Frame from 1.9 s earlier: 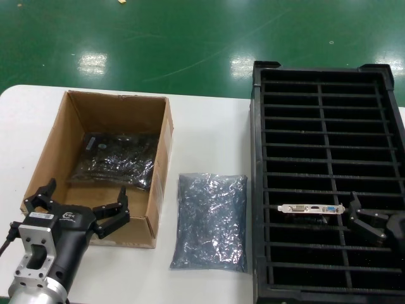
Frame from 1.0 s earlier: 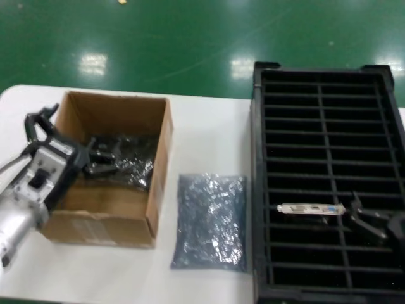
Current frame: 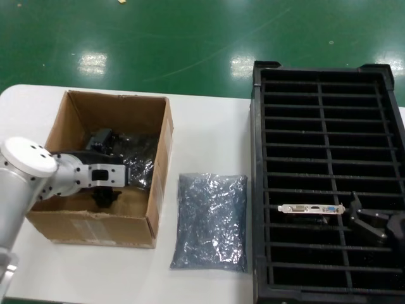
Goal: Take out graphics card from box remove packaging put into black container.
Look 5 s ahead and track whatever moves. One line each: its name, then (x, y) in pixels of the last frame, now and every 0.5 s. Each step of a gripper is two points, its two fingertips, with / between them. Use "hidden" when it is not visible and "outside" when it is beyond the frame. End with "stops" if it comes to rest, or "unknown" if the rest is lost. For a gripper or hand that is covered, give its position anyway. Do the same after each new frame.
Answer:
graphics card with silver bracket: (115, 160) (115, 160) (116, 158) (116, 156) (118, 147) (117, 131) (112, 101) (129, 118) (151, 148) (168, 172) (168, 172)
translucent anti-static bag: (116, 160) (116, 160) (117, 158) (118, 156) (121, 147) (121, 131) (122, 93) (141, 111) (163, 144) (181, 170) (181, 170)
robot's left gripper: (119, 135)/(121, 186) (120, 131)/(120, 175) (121, 138)/(121, 165) (119, 141)/(119, 152) (112, 131)/(112, 135) (106, 113)/(106, 116) (98, 86)/(99, 90) (127, 124)/(128, 128) (156, 158)/(157, 162) stops
robot's right gripper: (358, 192)/outside (358, 192)/outside (358, 192)/outside (358, 192)/outside (358, 192)/outside (358, 192)/outside (358, 192)/outside (358, 192)/outside (358, 192)/outside (356, 184)/outside (297, 162)/(363, 130)

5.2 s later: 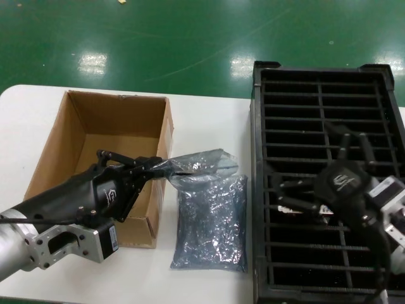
graphics card with silver bracket: (168, 172) (168, 172) (168, 172) (168, 172) (168, 172) (168, 172) (168, 172) (168, 171) (168, 169) (178, 164) (195, 159)
translucent anti-static bag: (181, 170) (181, 170) (181, 170) (181, 170) (181, 170) (181, 171) (180, 173) (179, 172) (178, 169) (181, 166) (187, 163)
robot's right gripper: (273, 167)/(331, 124) (231, 180)/(260, 139) (236, 163)/(248, 144) (226, 170)/(229, 163) (218, 167)/(219, 163) (211, 165)/(211, 162) (201, 169)/(201, 164) (198, 172)/(201, 158) (188, 167)/(190, 156) (196, 157)/(198, 149) (232, 146)/(235, 138)

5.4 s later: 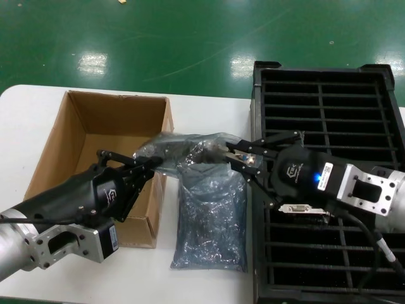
graphics card with silver bracket: (209, 155) (251, 152) (294, 150) (330, 155) (336, 184) (332, 207) (332, 238) (339, 232) (327, 223) (329, 224) (332, 220)
translucent anti-static bag: (192, 160) (194, 159) (197, 158) (199, 157) stops
robot's right gripper: (229, 152)/(232, 143) (235, 171)/(238, 162) (285, 148)/(288, 139) (369, 160)/(372, 150) (371, 173)/(374, 163) (363, 189)/(364, 179) (365, 236)/(362, 227) (357, 217)/(356, 207) (342, 215)/(343, 205) (353, 215)/(354, 206) (356, 208)/(357, 199)

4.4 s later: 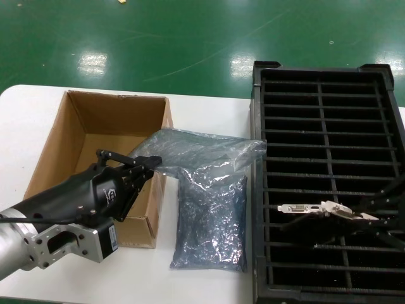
graphics card with silver bracket: (328, 225) (332, 219) (334, 223) (313, 230) (316, 235) stops
translucent anti-static bag: (199, 155) (199, 155) (199, 155) (199, 156) (199, 156) (199, 156) (205, 152) (222, 141) (234, 137) (229, 159) (223, 181)
robot's left gripper: (156, 158)/(157, 162) (156, 158)/(157, 162) (156, 158)/(157, 162) (156, 158)/(157, 162) (156, 158)/(157, 162) (156, 158)/(157, 162) (156, 158)/(157, 162) (156, 158)/(157, 162) (193, 147)/(196, 151) (206, 210)/(209, 211) (209, 193)/(214, 193)
robot's right gripper: (352, 213)/(353, 204) (355, 208)/(357, 199) (355, 211)/(356, 203) (346, 217)/(347, 208) (335, 228)/(336, 205) (362, 217)/(367, 175) outside outside stops

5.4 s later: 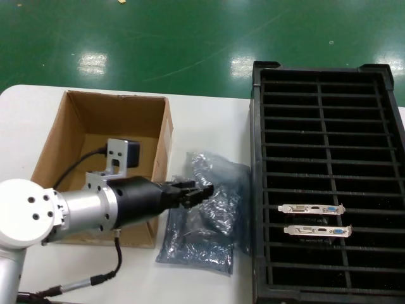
robot's left gripper: (196, 179)/(207, 181) (133, 88)/(167, 106) (69, 51)/(129, 89) (73, 69)/(141, 107) (72, 92)/(141, 122) (65, 121)/(135, 141) (55, 158)/(124, 168) (50, 180)/(118, 185) stops
robot's right gripper: outside outside outside (396, 212)/outside (375, 203)/outside (363, 196)/outside (359, 193)/outside stops

